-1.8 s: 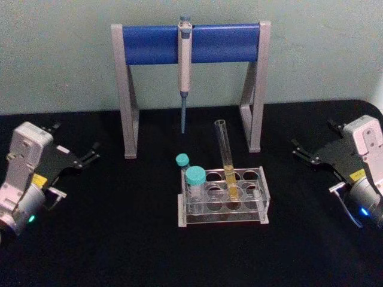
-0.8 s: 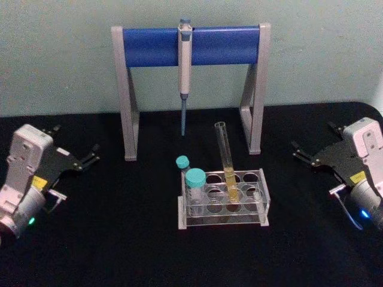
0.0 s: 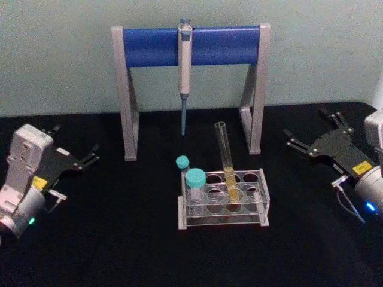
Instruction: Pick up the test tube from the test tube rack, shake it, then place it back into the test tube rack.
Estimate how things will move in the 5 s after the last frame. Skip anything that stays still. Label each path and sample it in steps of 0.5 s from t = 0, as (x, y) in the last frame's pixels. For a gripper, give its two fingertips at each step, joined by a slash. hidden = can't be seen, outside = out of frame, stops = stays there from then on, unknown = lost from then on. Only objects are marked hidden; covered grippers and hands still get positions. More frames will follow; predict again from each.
glass test tube with yellow liquid: (227, 162) (227, 162) (227, 162) (227, 162) (227, 162) (227, 162) (227, 162) (228, 161) (228, 163) (237, 133) (247, 104)
robot's right gripper: (289, 134)/(322, 114) (254, 151)/(282, 124) (225, 158)/(249, 131) (214, 155)/(238, 130) (213, 156)/(237, 132) (214, 156)/(237, 132) (216, 152)/(234, 135) (223, 147)/(229, 140) (223, 146)/(229, 141) (231, 126)/(236, 120) (250, 87)/(257, 81)

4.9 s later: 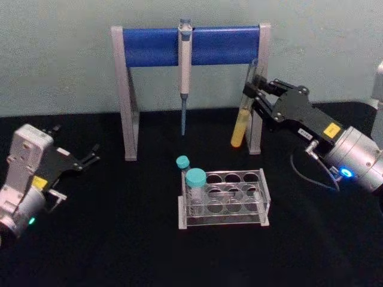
glass test tube with yellow liquid: (246, 103) (253, 110) (261, 118) (268, 125) (256, 118) (244, 112) (256, 118) (264, 107) (246, 109) (260, 128) (263, 109)
robot's right gripper: (250, 87)/(257, 82) (248, 88)/(255, 81) (243, 109)/(248, 102) (268, 115)/(273, 107) (260, 85)/(267, 79) (248, 97)/(253, 92) (272, 114)/(277, 108) (261, 95)/(268, 88) (246, 93)/(251, 86) (265, 115)/(269, 108) (261, 96)/(268, 89)

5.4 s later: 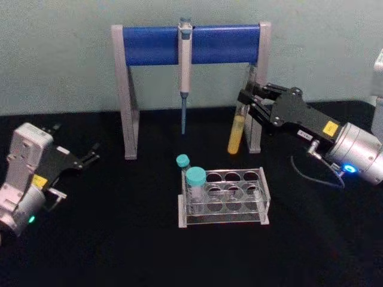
glass test tube with yellow liquid: (242, 109) (259, 133) (274, 106) (261, 112) (249, 118) (243, 125) (242, 132) (238, 142) (235, 152) (233, 160) (233, 161)
robot's right gripper: (244, 96)/(249, 89) (262, 120)/(265, 113) (276, 94)/(282, 88) (250, 97)/(255, 90) (247, 109)/(252, 102) (246, 112)/(251, 105) (244, 120)/(249, 113) (239, 129)/(243, 122) (233, 139)/(237, 132) (232, 146)/(236, 139) (232, 150)/(236, 144)

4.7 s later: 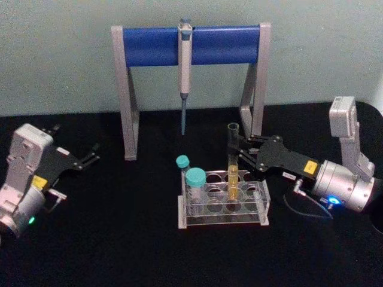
robot's right gripper: (232, 148)/(236, 141) (232, 151)/(236, 144) (232, 151)/(236, 145) (231, 152)/(236, 144) (225, 158)/(240, 137) (224, 161)/(242, 135) (233, 143)/(254, 117) (266, 118)/(298, 103) (271, 148)/(303, 136) stops

